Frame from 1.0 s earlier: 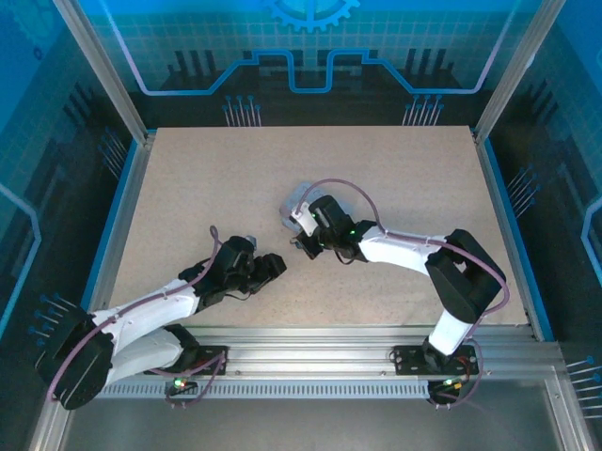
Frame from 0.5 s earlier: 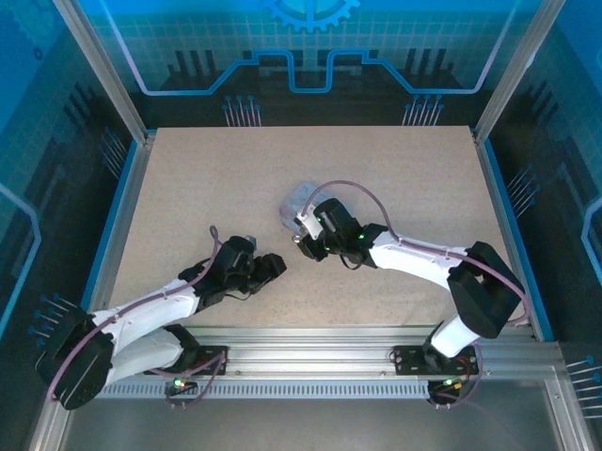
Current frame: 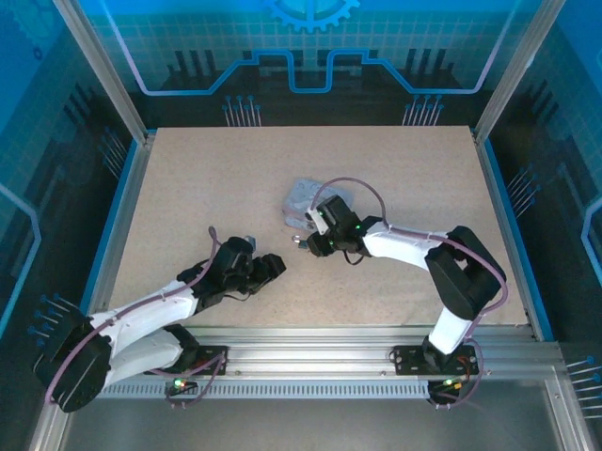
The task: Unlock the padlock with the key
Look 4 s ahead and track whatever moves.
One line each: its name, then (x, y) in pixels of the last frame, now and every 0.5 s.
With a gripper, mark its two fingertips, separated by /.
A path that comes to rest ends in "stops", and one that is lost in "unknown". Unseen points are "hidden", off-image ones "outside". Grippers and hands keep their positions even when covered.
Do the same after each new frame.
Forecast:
small blue padlock: (301, 242) (300, 241) hidden hidden hidden (284, 253) stops
robot's left gripper: (270, 277)/(283, 267) (270, 278)/(283, 269) (270, 277)/(283, 268) (269, 277)/(282, 267) (263, 277)/(277, 267) (248, 264)/(274, 249) (222, 229)/(256, 221) (184, 227)/(218, 223) (192, 214)/(225, 212)
robot's right gripper: (312, 244)/(321, 238) (307, 238)/(318, 232) (299, 242)/(310, 237) (287, 256)/(296, 250) (286, 254)/(298, 245) (321, 244)/(350, 230) (378, 220)/(415, 218) (406, 219)/(441, 220) (400, 213)/(434, 212)

